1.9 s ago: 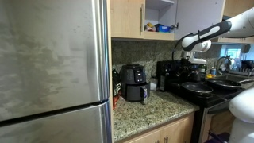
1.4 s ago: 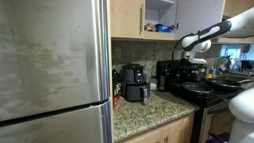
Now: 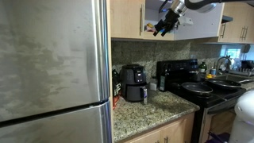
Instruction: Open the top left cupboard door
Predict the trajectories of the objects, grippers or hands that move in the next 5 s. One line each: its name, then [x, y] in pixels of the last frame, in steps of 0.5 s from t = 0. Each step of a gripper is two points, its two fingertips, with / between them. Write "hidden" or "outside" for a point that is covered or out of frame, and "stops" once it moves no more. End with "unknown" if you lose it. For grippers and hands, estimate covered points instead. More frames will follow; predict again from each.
gripper: [162, 35]/[155, 35] [154, 35]/[147, 35] [148, 27]/[140, 25] [144, 26]/[137, 23] [141, 25]/[136, 20] [140, 26]/[137, 21] [140, 26]/[138, 24] [140, 26]/[140, 25] [141, 25]/[140, 25] stops

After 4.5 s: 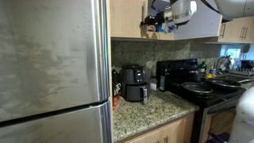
gripper: [142, 25]/[141, 24] [143, 24]/[142, 24] [143, 24]/[142, 24] [143, 24]/[142, 23] [145, 22]/[144, 21] [146, 19]/[145, 18] stops

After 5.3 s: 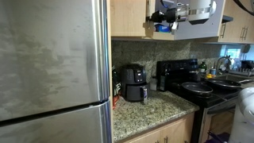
gripper: [147, 21]/[146, 20] [147, 21]/[146, 20] [154, 15]/[154, 14] [174, 13]/[178, 10] [175, 14]/[177, 10] [170, 11]/[170, 7] [168, 13]/[167, 10] [153, 19]/[148, 14] [151, 21]/[145, 16] [144, 24]/[139, 18] [143, 24]/[138, 18]

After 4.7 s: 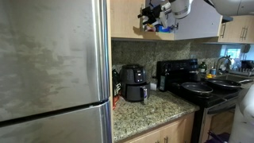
wooden cupboard door: [127, 19] [127, 19] [127, 19] [127, 19] [129, 19] [130, 18] [131, 18] [132, 18] stops
gripper: [143, 24]/[138, 18] [143, 26]/[138, 21] [141, 27]/[137, 22] [141, 27]/[139, 25] [140, 25]/[140, 24] [142, 24]/[142, 23] [145, 21]/[145, 21] [147, 19]/[147, 18] [148, 15]/[147, 14] [147, 11]/[146, 10] [174, 8]/[174, 5]

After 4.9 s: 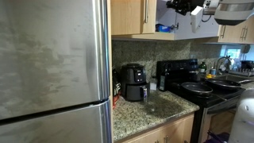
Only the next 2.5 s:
gripper: [168, 6]/[167, 4] [178, 9]/[176, 3] [169, 18]/[167, 5] [162, 23]/[159, 10] [151, 30]/[148, 17] [148, 32]/[146, 18]

